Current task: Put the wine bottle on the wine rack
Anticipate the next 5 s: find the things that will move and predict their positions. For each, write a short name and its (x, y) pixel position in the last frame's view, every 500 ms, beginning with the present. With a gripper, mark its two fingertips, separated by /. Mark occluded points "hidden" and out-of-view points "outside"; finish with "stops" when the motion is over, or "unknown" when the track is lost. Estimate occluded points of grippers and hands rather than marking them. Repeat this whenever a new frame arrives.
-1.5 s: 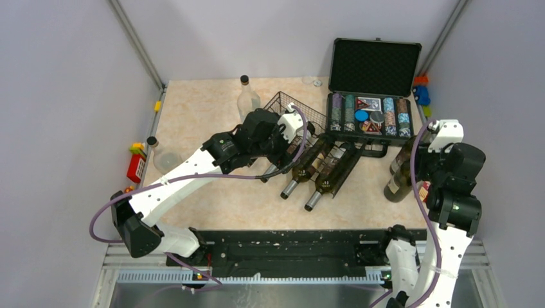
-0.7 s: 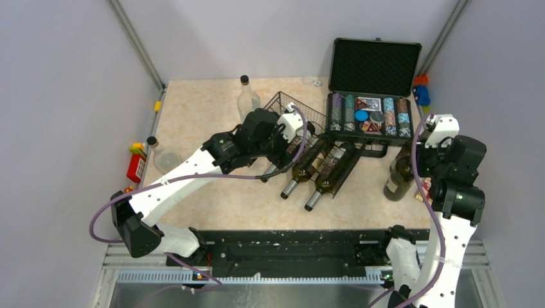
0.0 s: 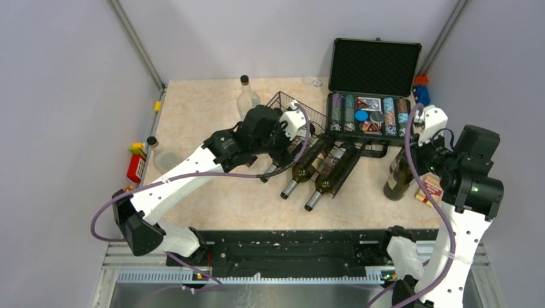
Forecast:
green wine bottle with cream label: (404, 176) (404, 176) (404, 176) (404, 176) (403, 177) (392, 174) (373, 178) (350, 192) (325, 193) (294, 182) (264, 177)
robot's left gripper: (283, 135)/(299, 157) (287, 137)/(302, 158) (288, 146)/(302, 167) (289, 147)/(303, 168) (289, 147)/(302, 168) (285, 145)/(298, 167) (280, 129)/(293, 150) (275, 124)/(289, 144) (265, 121)/(280, 139) (250, 112)/(267, 128) (206, 100)/(231, 109)
robot's right gripper: (404, 152)/(405, 151) (401, 154)/(425, 147) (411, 152)/(438, 151) (411, 159)/(430, 158) (414, 156)/(424, 156) (402, 156)/(410, 152) (381, 161)/(387, 155) (357, 175)/(360, 166) (327, 179)/(327, 170) (298, 166)/(298, 157) (256, 161)/(255, 152)

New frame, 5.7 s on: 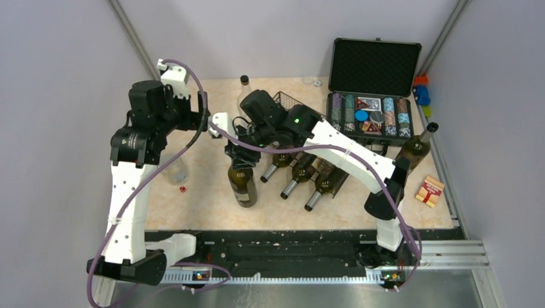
robot's left gripper: (180, 109)/(209, 114) (173, 106)/(203, 111) (176, 108)/(206, 116) (183, 113)/(210, 128) (220, 123)/(237, 152) (267, 153)/(265, 185) (260, 162)/(249, 190) (241, 152)/(231, 179) (238, 150)/(226, 175) (243, 151)/(229, 175) (241, 154)/(226, 176)
robot's right gripper: (232, 168)/(232, 159) (230, 172)/(230, 164) (229, 174)/(229, 162) (244, 184)/(243, 156) (283, 158)/(288, 132) (307, 157)/(316, 137) (308, 159)/(317, 138) (308, 159)/(316, 139) (307, 161)/(314, 141) stops

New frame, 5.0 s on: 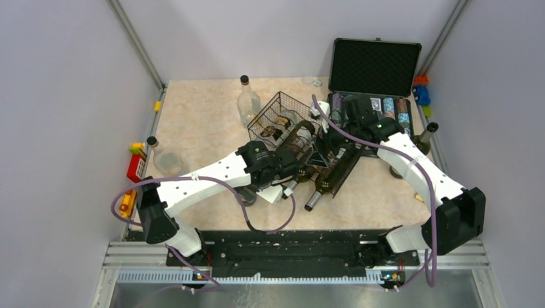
green wine bottle with cream label: (241, 183) (241, 181) (241, 178) (241, 176) (241, 173) hidden hidden (266, 121) (266, 108) (269, 101) (272, 105)
robot's left gripper: (241, 155)/(226, 176) (239, 155)/(225, 174) (230, 158)/(225, 165) (230, 158)/(224, 165) (229, 157)/(223, 164) (213, 153)/(208, 161) (203, 143)/(202, 153) (214, 134)/(216, 143) (229, 131)/(235, 138) (240, 131)/(246, 136) (245, 136)/(251, 140)
robot's right gripper: (306, 162)/(314, 142) (307, 163)/(314, 144) (306, 162)/(313, 143) (306, 162)/(313, 143) (307, 161)/(313, 142) (306, 160)/(313, 141) (305, 155)/(312, 137) (308, 150)/(316, 132) (313, 146)/(322, 128) (317, 146)/(326, 129) (319, 148)/(329, 130)

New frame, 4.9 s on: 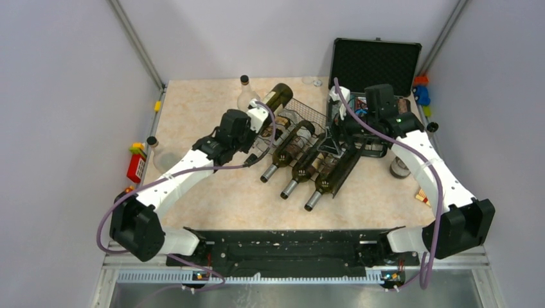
green wine bottle with cream label: (272, 104) (273, 110) (274, 112) (275, 112) (275, 112) (274, 113) (273, 115) (271, 116) stops
robot's left gripper: (244, 134)/(251, 139) (246, 138)/(253, 143) (248, 139)/(255, 143) (249, 139)/(256, 143) (249, 139)/(255, 143) (243, 134)/(256, 143) (239, 129)/(257, 143) (233, 123)/(255, 138) stops
robot's right gripper: (318, 147)/(328, 130) (322, 146)/(333, 128) (329, 147)/(341, 129) (335, 144)/(349, 126) (351, 133)/(372, 118) (378, 122)/(407, 111) (407, 115)/(441, 113) (420, 118)/(453, 121) (418, 129)/(444, 133) (418, 130)/(433, 132) (420, 130)/(429, 131)

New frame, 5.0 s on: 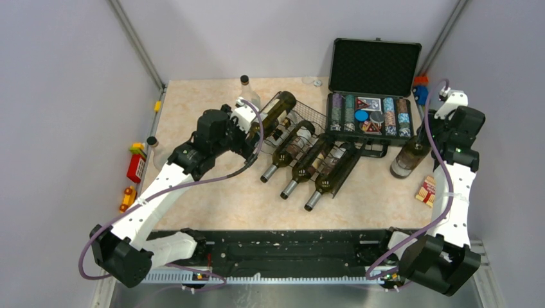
dark wine bottle with brown label: (411, 154) (403, 159) (389, 168) (367, 183) (341, 201) (306, 210) (273, 200) (262, 189) (258, 188) stops
robot's left gripper: (236, 125)/(257, 142) (238, 126)/(258, 143) (241, 119)/(260, 138) (245, 113)/(264, 132) (246, 108)/(265, 126) (231, 105)/(252, 120) (196, 105)/(222, 115) (183, 114)/(212, 122) (185, 118)/(213, 127) (185, 118)/(213, 130) (189, 118)/(216, 134)
robot's right gripper: (420, 130)/(429, 131) (412, 132)/(420, 132) (396, 145)/(403, 142) (365, 162)/(369, 156) (336, 185)/(336, 177) (299, 202)/(297, 194) (259, 185)/(257, 178) (249, 177)/(248, 170) (246, 179)/(245, 172) (246, 184)/(244, 170) (253, 188)/(250, 160)

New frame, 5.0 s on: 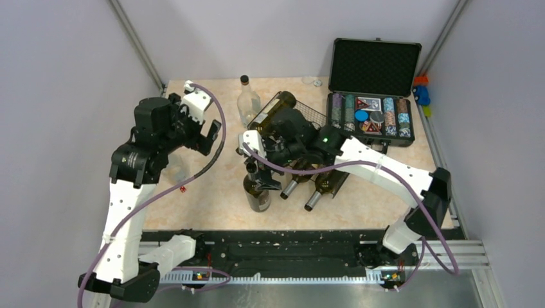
robot's left gripper: (190, 118)/(216, 135) (223, 119)/(241, 146) (274, 157)/(272, 189) (269, 170)/(261, 197) (262, 168)/(251, 192) (263, 165)/(252, 189) (251, 147)/(250, 178) (229, 137)/(240, 168) (248, 151)/(259, 172) (254, 160)/(262, 177) (257, 167)/(261, 175)
robot's right gripper: (255, 188)/(252, 160) (294, 163)/(299, 138) (326, 158)/(337, 137) (327, 161)/(337, 140) (325, 164)/(334, 143) (308, 179)/(310, 157) (285, 174)/(284, 151) (272, 176)/(271, 154) (278, 176)/(278, 152) stops

